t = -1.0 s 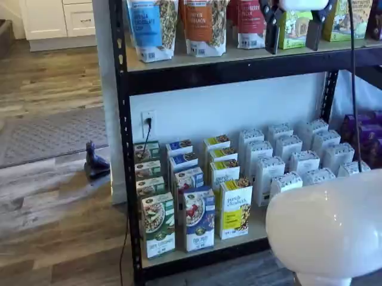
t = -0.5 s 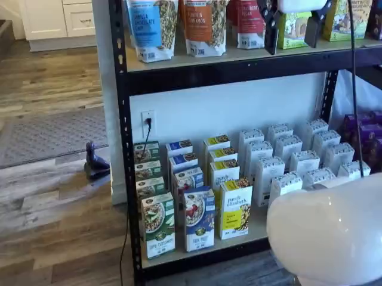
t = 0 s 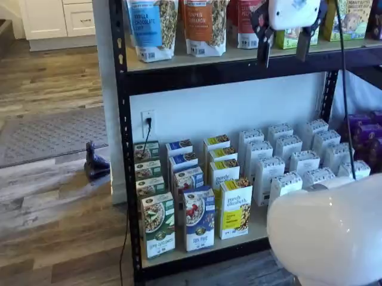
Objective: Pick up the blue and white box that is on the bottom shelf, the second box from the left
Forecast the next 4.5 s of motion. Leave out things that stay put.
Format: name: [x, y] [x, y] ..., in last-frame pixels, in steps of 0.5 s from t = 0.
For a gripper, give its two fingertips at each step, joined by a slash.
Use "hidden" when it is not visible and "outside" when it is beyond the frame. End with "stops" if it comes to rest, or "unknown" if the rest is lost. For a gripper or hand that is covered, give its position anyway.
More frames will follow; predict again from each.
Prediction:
robot gripper: [263, 67]/[301, 61] [253, 93]/[290, 87] [246, 117]/[281, 111] [238, 144]/[271, 138] [226, 170]/[258, 164] [214, 184]/[244, 179] [209, 191]/[237, 185] [206, 197]/[233, 190] [203, 202]/[229, 196] [199, 207]/[225, 201]

